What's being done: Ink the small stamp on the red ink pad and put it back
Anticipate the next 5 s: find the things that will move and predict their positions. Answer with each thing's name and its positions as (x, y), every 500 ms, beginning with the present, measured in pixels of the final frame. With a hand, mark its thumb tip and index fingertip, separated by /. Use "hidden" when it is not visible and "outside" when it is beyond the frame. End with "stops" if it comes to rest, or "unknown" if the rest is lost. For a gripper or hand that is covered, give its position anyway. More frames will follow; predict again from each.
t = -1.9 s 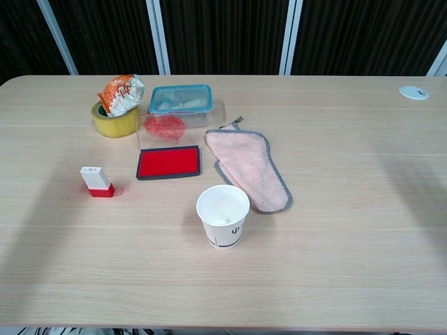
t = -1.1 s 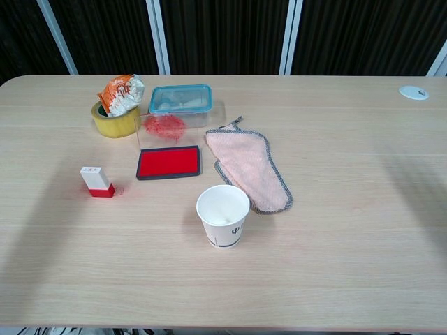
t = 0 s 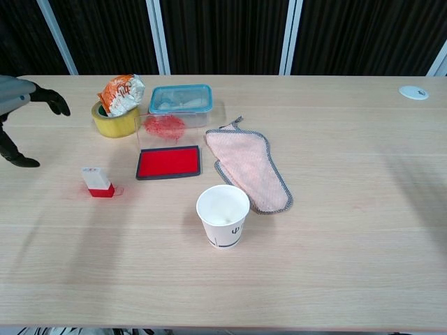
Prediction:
small white and red stamp: (98, 182) (98, 182) (98, 182) (98, 182) (98, 182) (98, 182) (101, 172) (113, 154) (145, 146) (161, 152) (161, 152)
left robot hand: (38, 165)/(68, 114) (68, 180)/(87, 149) (86, 183)/(99, 163) (93, 183)/(102, 169) (95, 184)/(103, 172) (96, 184)/(103, 172) (99, 174)/(105, 162) (112, 156)/(117, 144) (147, 148)/(148, 133) (164, 154)/(166, 139) (164, 153)/(167, 140)

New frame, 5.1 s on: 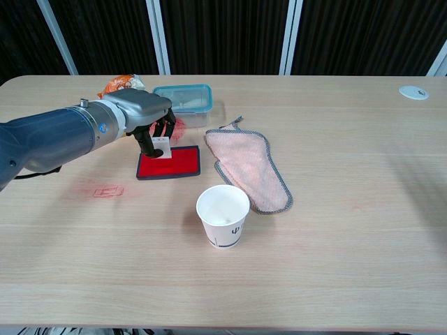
small white and red stamp: (161, 151) (156, 154) (156, 154) (157, 155) (156, 154) (154, 155) (154, 153) (152, 148) (130, 148) (107, 163) (103, 178)
left robot hand: (163, 153)/(166, 140) (158, 157)/(162, 143) (158, 158)/(162, 144) (158, 158)/(163, 144) (158, 157)/(162, 144) (156, 158)/(160, 145) (156, 157)/(161, 144) (153, 150)/(158, 138) (130, 150)/(137, 137) (106, 166)/(113, 153) (103, 180)/(109, 167)

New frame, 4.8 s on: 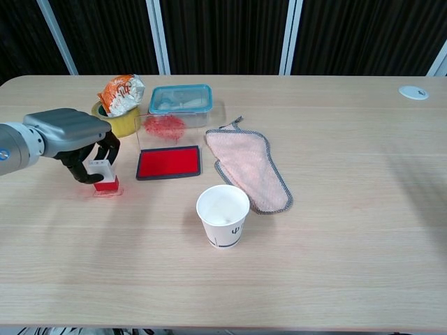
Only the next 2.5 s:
small white and red stamp: (103, 175) (102, 181) (99, 179) (98, 181) stops
left robot hand: (103, 178)/(110, 165) (103, 184)/(109, 170) (98, 181)/(105, 168) (93, 181)/(107, 164) (80, 188)/(105, 153) (17, 163)/(52, 91)

